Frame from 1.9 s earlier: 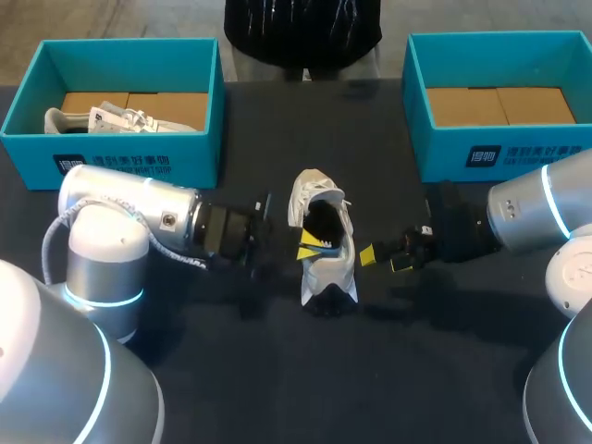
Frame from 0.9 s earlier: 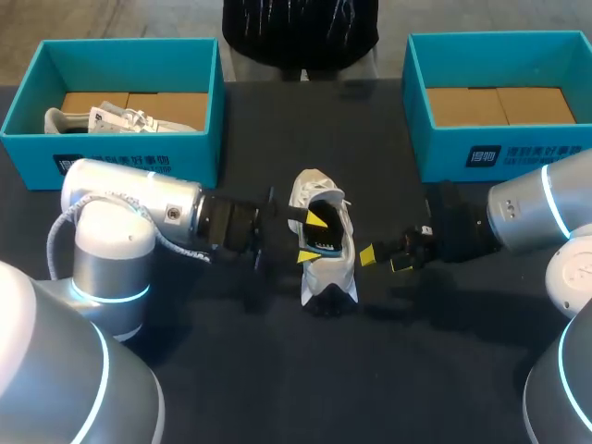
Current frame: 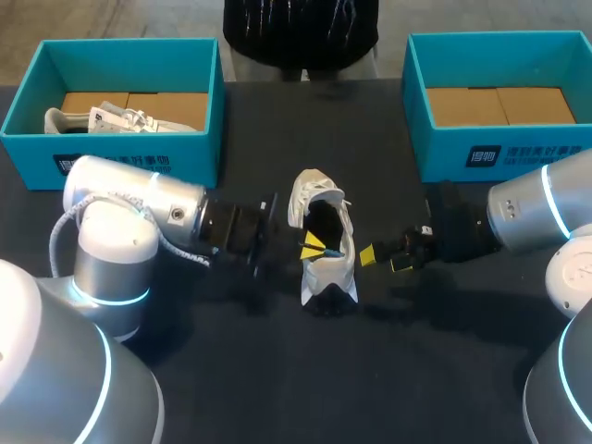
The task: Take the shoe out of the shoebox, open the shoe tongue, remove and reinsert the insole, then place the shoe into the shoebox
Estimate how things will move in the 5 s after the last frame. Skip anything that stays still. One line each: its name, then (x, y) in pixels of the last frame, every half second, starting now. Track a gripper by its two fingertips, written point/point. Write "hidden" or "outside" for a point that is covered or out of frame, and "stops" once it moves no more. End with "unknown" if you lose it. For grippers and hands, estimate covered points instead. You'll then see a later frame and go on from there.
robot's left gripper: (323, 249)/(323, 250) (324, 217)/(316, 248) (316, 229)/(315, 230) (307, 225)/(307, 226) (303, 218)/(302, 219) (302, 237)/(301, 238) (302, 227)/(302, 228) (309, 228)/(309, 228) (309, 227)/(308, 227) (309, 233)/(308, 233) (314, 249)/(313, 249)
robot's right gripper: (363, 261)/(391, 266) (363, 261)/(391, 266) (363, 261)/(391, 266) (363, 261)/(391, 266) (363, 261)/(391, 266) (363, 261)/(391, 266) (381, 260)/(411, 264) (415, 246)/(449, 247) (445, 238)/(481, 240) (458, 236)/(496, 238) (461, 238)/(499, 240)

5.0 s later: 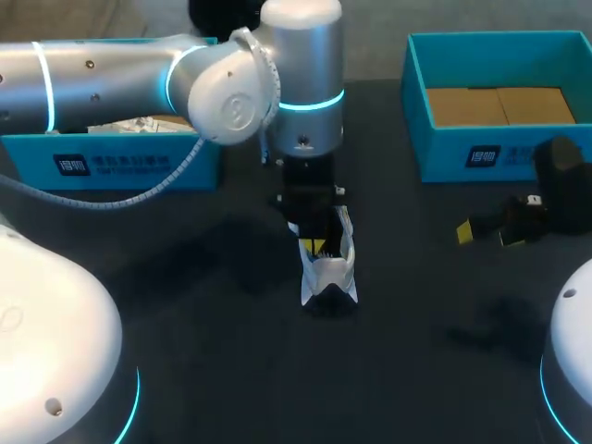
robot's left gripper: (314, 249)/(313, 249) (320, 261)/(319, 261) (318, 249)/(318, 249) (323, 270)/(323, 270) (334, 252)/(333, 252) (319, 260)/(319, 260) (328, 265)/(327, 265) (322, 278)/(322, 278) (328, 241)/(328, 241) (322, 225)/(314, 226) (342, 224)/(299, 231)

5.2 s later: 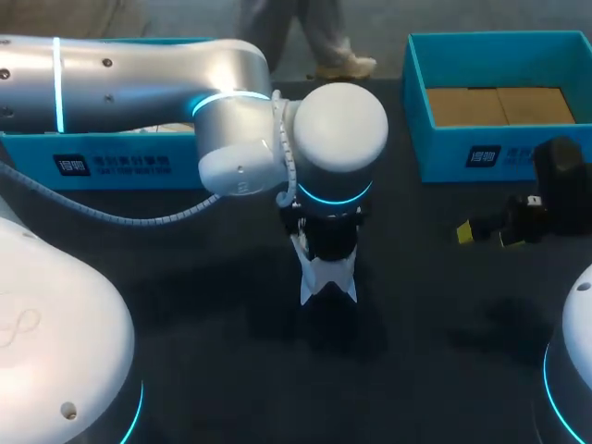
robot's left gripper: (345, 223)/(298, 230) (347, 207)/(300, 215) (347, 183)/(303, 190) (322, 192)/(312, 194) (324, 212)/(310, 214) (329, 220)/(312, 224) (335, 193)/(302, 219) (334, 191)/(295, 222) (334, 191)/(295, 222) (330, 189)/(297, 224) (320, 196)/(308, 242)

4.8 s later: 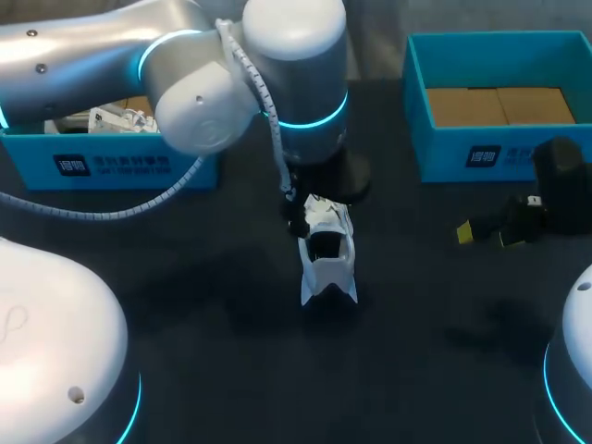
white sneaker: (324, 242) (324, 242) (324, 242) (324, 242) (324, 242) (323, 240) (320, 227) (317, 200) (317, 162) (309, 145) (283, 134)
robot's left gripper: (325, 190)/(304, 232) (319, 216)/(323, 263) (324, 248)/(327, 294) (328, 260)/(331, 305) (332, 270)/(337, 313) (328, 272)/(331, 302) (330, 286)/(330, 293) (330, 255)/(331, 261) (319, 217)/(319, 224) (310, 202)/(310, 210) (283, 191)/(282, 199)

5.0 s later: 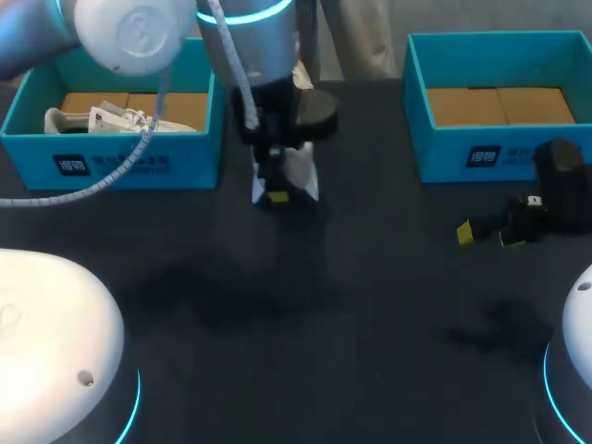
white sneaker: (283, 134) (229, 114) (173, 97) (126, 80) (78, 74) (65, 58) (67, 57) (68, 50) (69, 43) (72, 39) (79, 44)
robot's left gripper: (283, 191)/(282, 199) (227, 160)/(226, 166) (166, 132)/(165, 137) (113, 113)/(111, 117) (62, 104)/(60, 107) (51, 84)/(49, 87) (52, 81)/(50, 84) (44, 75)/(41, 78) (21, 63)/(15, 65) (1, 45)/outside outside

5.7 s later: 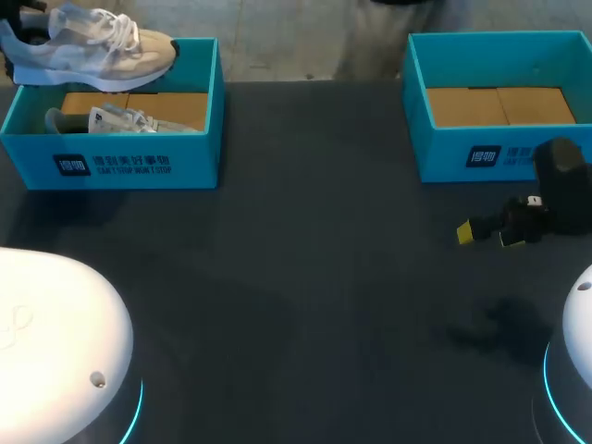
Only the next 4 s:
white sneaker: (90, 51) (97, 50) (105, 49) (114, 56) (125, 75) (133, 87) (139, 93) stops
robot's left gripper: (5, 43)/outside (21, 46)/(13, 44) (31, 42)/(23, 40) (46, 51)/(38, 49) (60, 73)/(53, 71) (74, 87)/(67, 86) (80, 95)/(73, 93) (97, 87)/(65, 81) (93, 64)/(53, 62)

